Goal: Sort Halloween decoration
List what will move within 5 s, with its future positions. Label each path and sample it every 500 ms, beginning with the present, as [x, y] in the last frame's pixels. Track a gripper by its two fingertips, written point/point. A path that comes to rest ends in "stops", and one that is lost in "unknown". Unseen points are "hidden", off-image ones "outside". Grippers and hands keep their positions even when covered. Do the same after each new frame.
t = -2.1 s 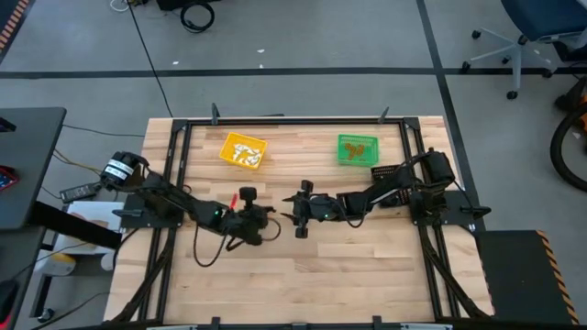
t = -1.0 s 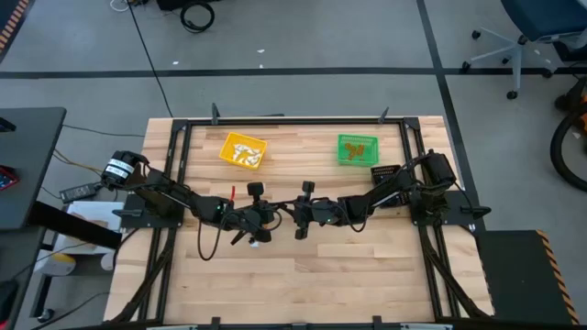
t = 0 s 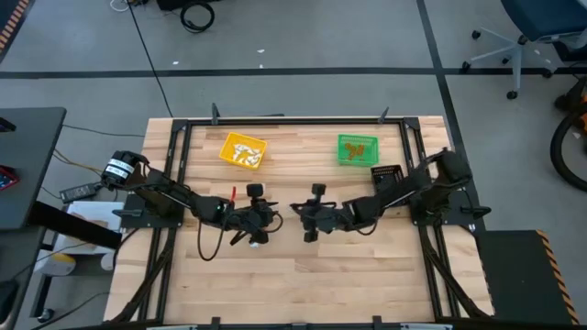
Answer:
robot's left gripper: [277, 205]/[278, 211] [277, 204]/[278, 210] [277, 204]/[278, 210] [277, 204]/[278, 210] [268, 210]/[268, 216] [252, 223]/[250, 228] [252, 224]/[249, 227] [254, 223]/[251, 226] [252, 231]/[249, 233] [250, 233]/[250, 233] [254, 219]/[254, 219]
robot's right gripper: [292, 207]/[292, 204] [339, 198]/[340, 195] [387, 184]/[389, 183] [386, 188]/[392, 183] [368, 178]/[375, 173] [318, 190]/[321, 182] [308, 206]/[310, 198] stops

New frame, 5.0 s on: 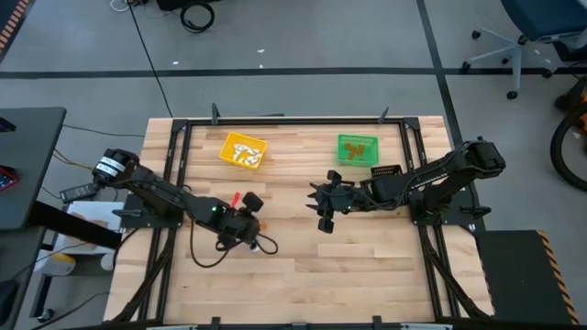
small black decoration: hidden [291, 206] [295, 203] [300, 199] [303, 198] [302, 197] hidden hidden hidden hidden hidden
robot's left gripper: [254, 219]/[254, 219] [282, 206]/[282, 206] [294, 197]/[294, 197] [299, 196]/[299, 196] [300, 197]/[300, 197] [298, 195]/[298, 201] [291, 198]/[291, 204] [289, 198]/[289, 204] [274, 212]/[273, 217] [259, 232]/[258, 237] [250, 240]/[248, 246]
robot's right gripper: [307, 205]/[309, 197] [300, 208]/[300, 198] [297, 208]/[298, 198] [297, 205]/[298, 195] [298, 200]/[298, 195] [300, 198]/[301, 195] [329, 194]/[330, 191] [374, 186]/[376, 184] [382, 191]/[386, 186] [376, 183]/[381, 176] [320, 189]/[324, 181]

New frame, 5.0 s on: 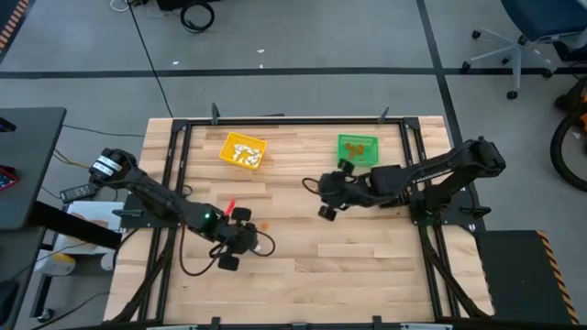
robot's right gripper: [320, 189]/[324, 181] [302, 200]/[304, 191] [292, 212]/[295, 196] [277, 218]/[279, 201] [277, 213]/[279, 197] [279, 217]/[281, 200] [280, 218]/[282, 201] [280, 218]/[282, 201] [282, 222]/[283, 206] stops

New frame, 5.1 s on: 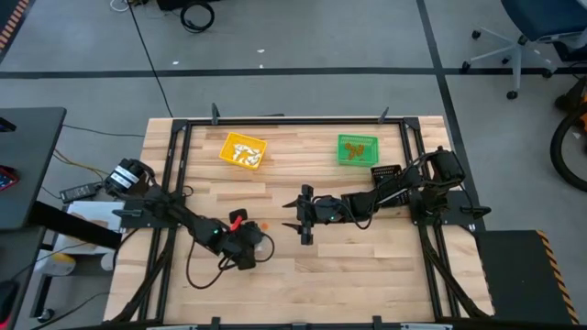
small black decoration: hidden [264, 232] [273, 227] [282, 222] [286, 219] [285, 219] [282, 219] [282, 216] hidden hidden hidden
robot's left gripper: [257, 234]/[258, 240] [258, 237]/[258, 238] [268, 227]/[268, 227] [279, 221]/[279, 221] [280, 220]/[280, 220] [280, 221]/[280, 221] [278, 221]/[278, 224] [274, 220]/[275, 225] [272, 221]/[273, 226] [270, 225]/[271, 230] [261, 234]/[260, 239]
robot's right gripper: [282, 224]/[283, 207] [282, 224]/[283, 208] [279, 225]/[279, 208] [279, 227]/[279, 213] [281, 223]/[281, 214] [281, 222]/[281, 216] [281, 221]/[281, 216] [291, 215]/[291, 210] [341, 189]/[343, 185] [383, 188]/[386, 185] [383, 193]/[390, 185]

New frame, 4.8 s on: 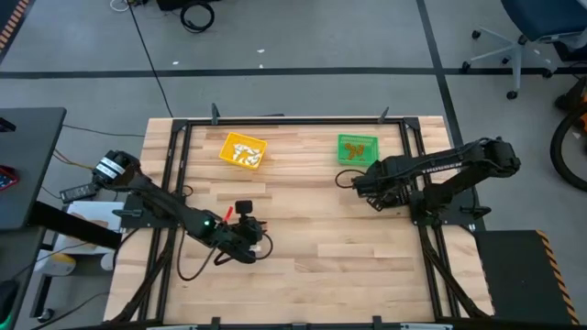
robot's left gripper: [266, 224]/[266, 230] [257, 243]/[256, 248] [257, 245]/[256, 255] [259, 244]/[259, 255] [258, 247]/[258, 251] [257, 246]/[257, 247] [251, 228]/[251, 229] [250, 213]/[250, 214] [256, 191]/[256, 192] [263, 180]/[263, 181] [262, 175]/[262, 175]
robot's right gripper: [388, 191]/[394, 185] [359, 179]/[366, 171] [308, 195]/[311, 184] [301, 200]/[304, 190] [301, 201]/[303, 191] [302, 201]/[304, 191] [305, 202]/[307, 192] [301, 207]/[305, 197] stops

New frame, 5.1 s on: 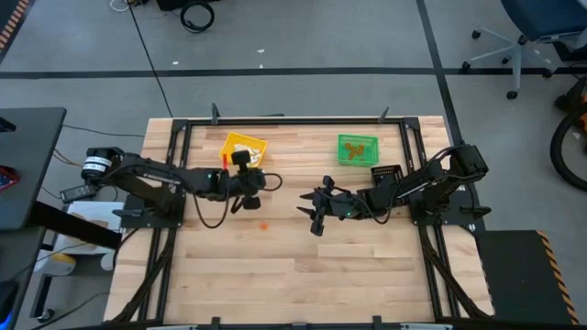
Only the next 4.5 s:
robot's left gripper: [262, 172]/[262, 173] [252, 155]/[252, 156] [245, 139]/[249, 144] [258, 153]/[261, 161] [256, 179]/[258, 187] [254, 209]/[253, 217] [261, 216]/[260, 224] [266, 224]/[265, 232] stops

